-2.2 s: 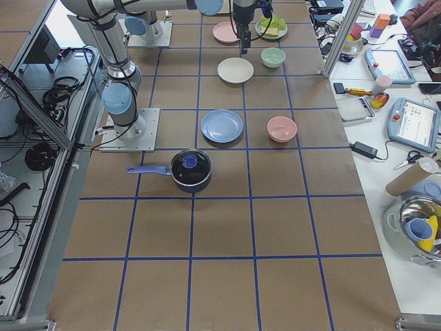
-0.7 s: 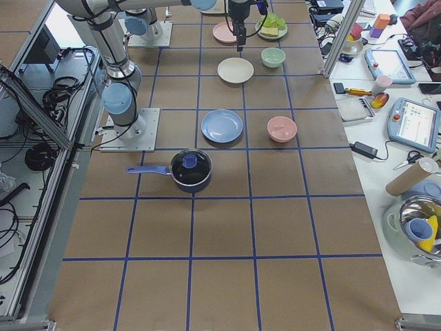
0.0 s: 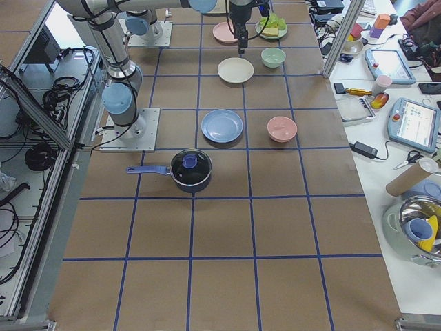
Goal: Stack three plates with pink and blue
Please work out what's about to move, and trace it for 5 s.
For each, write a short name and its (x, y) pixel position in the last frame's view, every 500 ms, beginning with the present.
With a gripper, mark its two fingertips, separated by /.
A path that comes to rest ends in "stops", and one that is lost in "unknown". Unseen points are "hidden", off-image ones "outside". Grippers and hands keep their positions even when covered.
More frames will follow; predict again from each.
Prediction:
pink plate: (228, 32) hidden hidden hidden (228, 32) (232, 38) (237, 44) (240, 52) (238, 60) (236, 68) (236, 69)
robot's left gripper: outside/(235, 2) (225, 20)/(226, 29) (224, 33)/(225, 42) (225, 39)/(225, 43) (226, 38)/(226, 39) (231, 40)/(231, 40) (236, 50)/(235, 50) (236, 59)/(235, 59) (232, 70)/(231, 71) (233, 74)/(233, 75) (241, 64)/(238, 74)
robot's right gripper: (237, 39)/(241, 53) (240, 60)/(243, 76) (239, 87)/(242, 103) (234, 112)/(238, 127) (230, 122)/(234, 136) (229, 128)/(233, 140) (229, 131)/(232, 143) (229, 135)/(231, 145) (228, 136)/(230, 145) stops

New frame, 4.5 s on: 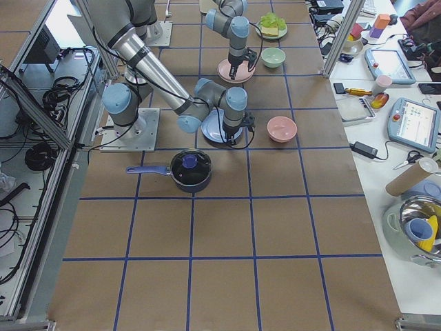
blue plate: (222, 126) (222, 126) (225, 125) (228, 125) (235, 114) (240, 100) (243, 84) (246, 67) (246, 61) (244, 58) (242, 62)
robot's left gripper: (233, 74)/(233, 75) (242, 63)/(239, 73) (249, 37)/(248, 47) (246, 4)/(248, 12) outside outside stops
robot's right gripper: (227, 138)/(229, 145) (227, 140)/(228, 144) (229, 141)/(229, 142) (231, 140)/(231, 141) (237, 131)/(237, 131) (242, 115)/(242, 116) (244, 94)/(243, 95) (245, 78)/(244, 78) (243, 69)/(243, 70) (240, 69)/(240, 69) (237, 71)/(237, 72)

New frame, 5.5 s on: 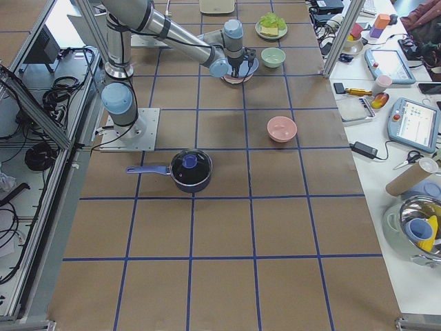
robot's right gripper: (237, 76)/(236, 76) (236, 77)/(236, 77) (235, 77)/(235, 78) (235, 77)/(235, 78) (241, 68)/(239, 79) (251, 60)/(249, 72) (256, 58)/(256, 71) (255, 60)/(256, 72) (248, 58)/(251, 70) (243, 48)/(245, 61) (243, 37)/(244, 50)

